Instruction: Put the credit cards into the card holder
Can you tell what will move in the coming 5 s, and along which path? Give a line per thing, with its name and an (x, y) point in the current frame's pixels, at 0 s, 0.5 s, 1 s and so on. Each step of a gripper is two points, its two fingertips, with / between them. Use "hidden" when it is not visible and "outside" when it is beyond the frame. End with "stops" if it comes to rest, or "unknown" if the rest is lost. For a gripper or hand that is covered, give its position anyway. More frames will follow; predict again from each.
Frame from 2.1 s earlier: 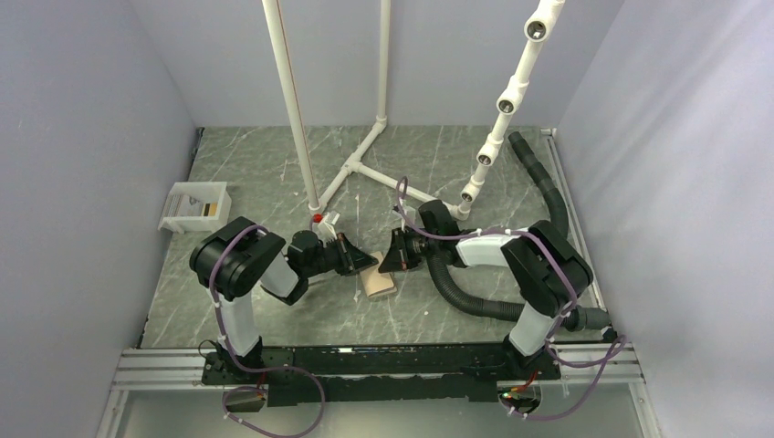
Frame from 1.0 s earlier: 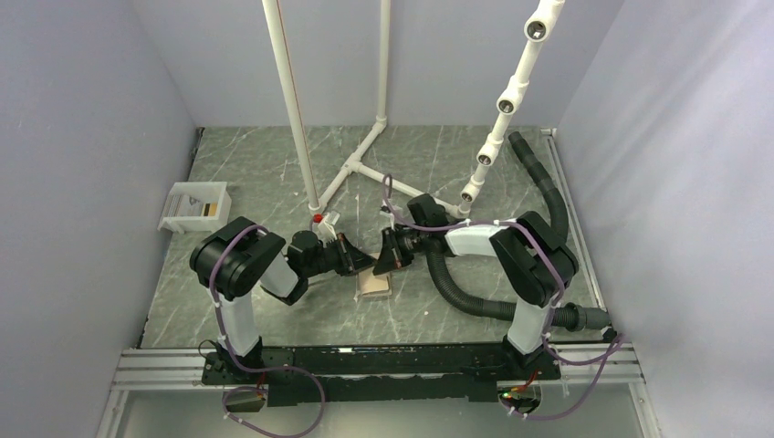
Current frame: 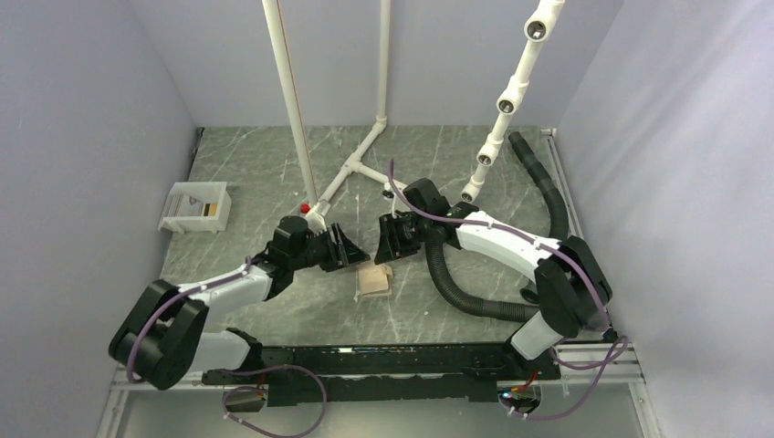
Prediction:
robot's left gripper: (360, 260)/(369, 257) (356, 279)/(366, 274) (361, 276)/(369, 274) (366, 274)/(374, 271) stops
robot's right gripper: (376, 262)/(384, 259) (378, 262)/(393, 259) (384, 262)/(396, 259) (392, 264)/(401, 263) (398, 265)/(402, 265) (401, 263)/(403, 263) (400, 261)/(403, 260) (401, 262)/(402, 262) stops

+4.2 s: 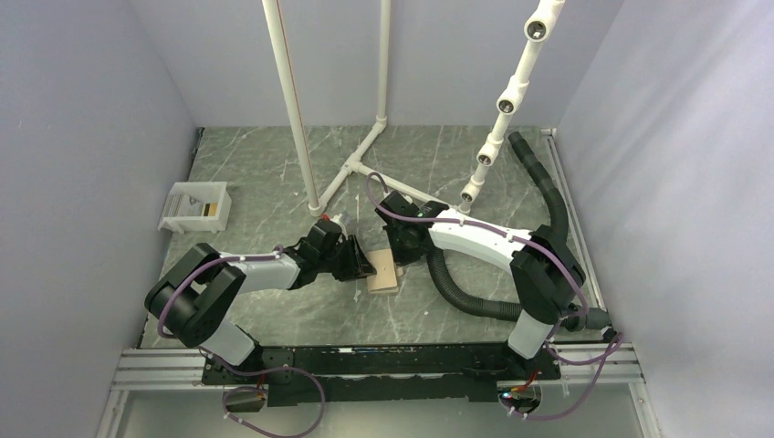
robot's right gripper: (401, 263)/(402, 262) (402, 264)/(402, 264) (395, 258)/(395, 258) (385, 261)/(385, 261) (384, 267)/(384, 267) (383, 269)/(383, 269) (385, 264)/(385, 264) (384, 267)/(384, 267) (382, 268)/(382, 268) (380, 268)/(380, 268) (375, 271)/(375, 271)

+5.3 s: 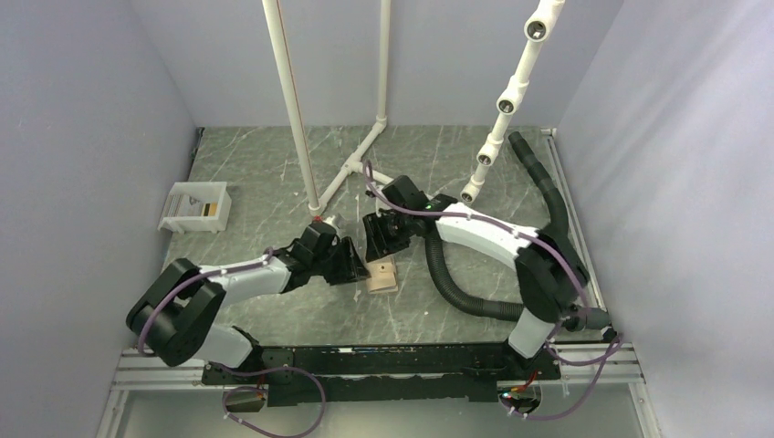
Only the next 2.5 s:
tan card holder: (382, 271) (380, 272) (391, 270) hidden (505, 264) (505, 264)
robot's left gripper: (357, 277)/(368, 273) (321, 255)/(341, 248) (311, 258)/(333, 252) (316, 257)/(338, 251) (306, 218)/(330, 219) (202, 144)/(239, 166)
robot's right gripper: (368, 259)/(380, 254) (362, 272)/(395, 265) (378, 271)/(400, 266) (485, 239)/(507, 248) (486, 247)/(517, 262) (559, 152)/(604, 165)

